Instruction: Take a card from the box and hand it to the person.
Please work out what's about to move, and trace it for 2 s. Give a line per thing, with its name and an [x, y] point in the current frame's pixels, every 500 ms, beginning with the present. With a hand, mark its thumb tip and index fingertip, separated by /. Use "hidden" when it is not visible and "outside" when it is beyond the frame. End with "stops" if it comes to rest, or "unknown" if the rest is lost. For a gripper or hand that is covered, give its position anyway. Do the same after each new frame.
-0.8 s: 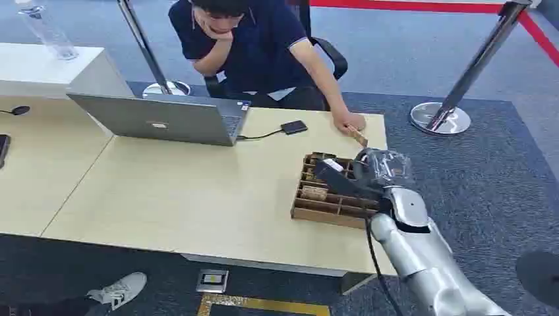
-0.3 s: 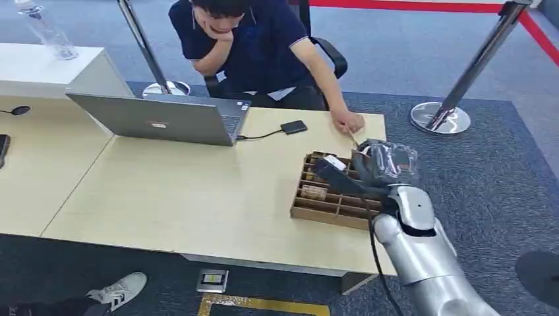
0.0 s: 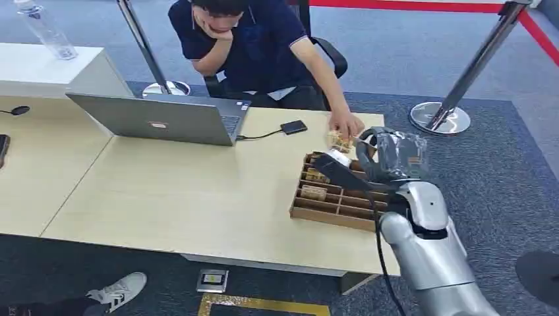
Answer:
yellow patterned card: [341, 141] [330, 141] [319, 136] stops
five-fingered robot hand: [359, 145]/[359, 138] [333, 124]/[335, 117] [314, 114]/[312, 107] [311, 117]/[311, 110] [336, 160]/[355, 100]
human hand on the right: [334, 132]/[345, 137] [326, 125]/[333, 134] [297, 109]/[311, 111] [300, 122]/[307, 127] [321, 132]/[333, 134]
human hand on the left: [231, 34]/[197, 14] [227, 36]/[190, 17] [221, 37]/[182, 21] stops

